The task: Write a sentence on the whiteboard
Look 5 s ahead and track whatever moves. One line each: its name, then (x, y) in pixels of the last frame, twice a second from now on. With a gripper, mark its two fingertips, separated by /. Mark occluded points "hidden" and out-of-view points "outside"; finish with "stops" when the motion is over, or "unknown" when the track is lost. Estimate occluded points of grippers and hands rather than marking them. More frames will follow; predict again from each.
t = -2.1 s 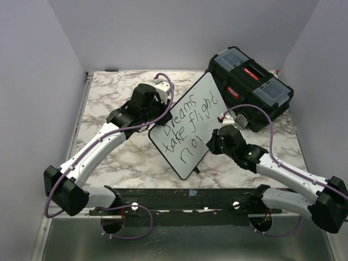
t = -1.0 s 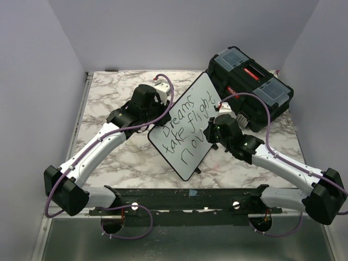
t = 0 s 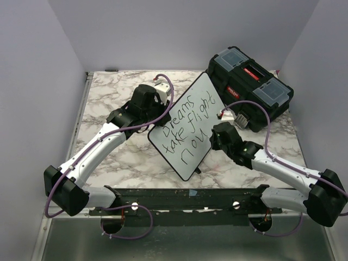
whiteboard: (191, 126) (191, 126) (191, 126) (191, 126) (191, 127) (191, 127) (190, 128) (189, 128) (187, 128) (185, 129) (180, 128)
white marker: (217, 141) (216, 136) (213, 131) (217, 123) (225, 124) (231, 125) (232, 126) (232, 127) (231, 128) stops
wire easel stand with black feet: (195, 151) (195, 151) (195, 151) (195, 151) (195, 151) (196, 151) (197, 153) (197, 154) (198, 154) (198, 152) (200, 141)
robot's left gripper: (168, 117)/(170, 118) (168, 117)/(170, 118) (168, 117)/(170, 118) (168, 117)/(170, 118) (169, 117)/(171, 118) (166, 123)/(168, 124) (163, 126)/(165, 127) (162, 125)/(165, 126) (160, 126)/(163, 127) (154, 128)/(159, 129) (148, 135)/(155, 137)
robot's right gripper: (211, 139)/(212, 139) (210, 135)/(211, 135) (208, 129)/(209, 129) (213, 116)/(214, 116) (223, 117)/(224, 117) (226, 120)/(227, 120) (227, 122)/(228, 122) (227, 122)/(228, 122) (226, 124)/(227, 124) stops

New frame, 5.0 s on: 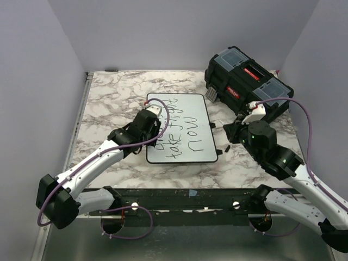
whiteboard: (181, 128) (167, 129) (147, 137) (139, 141) stops
white marker: (229, 129) (229, 131) (228, 132) (228, 132) (233, 124) (239, 115) (249, 103) (259, 101) (257, 103) (257, 103) (246, 113)
wire easel stand with black feet: (201, 141) (191, 141) (192, 140) (181, 143) stops
robot's left gripper: (148, 135)/(155, 137) (157, 134)/(160, 135) (162, 134)/(169, 137) (172, 137)/(179, 141) (186, 141)/(193, 145) (210, 146)/(216, 151) (222, 149)/(228, 155) (231, 147)/(237, 152) (226, 147)/(231, 151) (228, 150)/(228, 150) (220, 153)/(220, 154)
robot's right gripper: (226, 125)/(227, 125) (225, 127)/(226, 127) (224, 128)/(225, 127) (224, 128)/(225, 128) (226, 126)/(227, 126) (238, 109)/(239, 109) (249, 97)/(250, 97) (256, 96)/(257, 96) (254, 98)/(255, 98) (254, 99)/(256, 99) (244, 109)/(245, 109)

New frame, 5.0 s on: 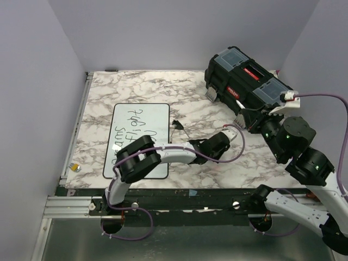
white marker: (246, 113) (234, 120) (228, 129) (225, 135) (218, 143) (214, 148) (215, 146) (215, 146) (214, 146) (212, 148) (209, 151)
black marker cap: hidden (221, 142) (210, 140) (196, 141) (196, 142) (197, 144) (196, 145) (196, 145) (197, 146) (196, 147) (196, 151)
robot's left gripper: (220, 153)/(220, 154) (218, 144)/(219, 144) (207, 143)/(207, 143) (189, 142)/(190, 143) (193, 144)/(193, 145) (194, 145)/(194, 146) (193, 145)/(193, 146) (193, 146)/(193, 146) (194, 146)/(194, 147) (194, 147)/(194, 148) (194, 152)/(194, 153)
robot's right gripper: (244, 108)/(245, 108) (231, 116)/(232, 116) (225, 127)/(226, 127) (222, 135)/(223, 134) (214, 145)/(214, 144) (212, 147)/(213, 146) (213, 145)/(214, 144) (213, 145)/(214, 144) (212, 145)/(213, 145) (210, 146)/(210, 146) (204, 151)/(205, 150)

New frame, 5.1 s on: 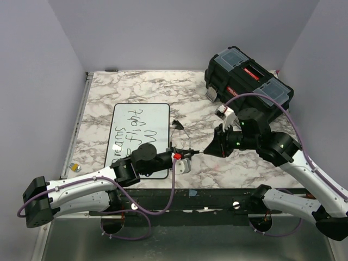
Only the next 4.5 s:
white marker: (208, 152) (208, 154) (209, 155) (210, 152) (211, 145) (211, 148) (209, 150) stops
black marker cap: (196, 152) (197, 154) (198, 156) (200, 150) (202, 140) stops
robot's left gripper: (194, 152)/(195, 153) (195, 155)/(195, 156) (198, 158)/(198, 159) (197, 136)/(202, 159) (170, 120)/(187, 136) (140, 124)/(160, 133) (123, 138)/(143, 144) stops
robot's right gripper: (204, 151)/(205, 150) (204, 153)/(204, 153) (205, 156)/(206, 156) (205, 145)/(205, 145) (209, 140)/(209, 140) (208, 143)/(209, 143) (208, 144)/(212, 146) (208, 141)/(220, 145) (211, 127)/(227, 130) (222, 133)/(235, 136)

